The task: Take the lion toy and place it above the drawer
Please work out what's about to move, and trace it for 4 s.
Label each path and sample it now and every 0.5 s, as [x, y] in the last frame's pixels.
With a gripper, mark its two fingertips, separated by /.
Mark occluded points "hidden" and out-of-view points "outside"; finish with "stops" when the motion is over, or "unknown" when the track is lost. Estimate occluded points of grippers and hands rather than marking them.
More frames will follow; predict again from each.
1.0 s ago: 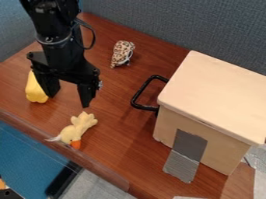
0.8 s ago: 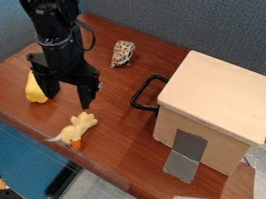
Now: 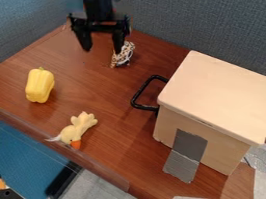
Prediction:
leopard-print plush toy: [122, 54] [122, 54] [122, 54] [120, 58] [129, 49] [157, 26] [175, 38] [189, 58] [198, 70]
black robot gripper: [87, 51]/[118, 53] [106, 39]/[134, 42] [114, 46]/[140, 51] [110, 57]/[131, 62] [122, 50]/[139, 54] [149, 27]/[168, 32] [163, 38]/[189, 43] [173, 57]/[207, 64] [179, 68]/[219, 76]

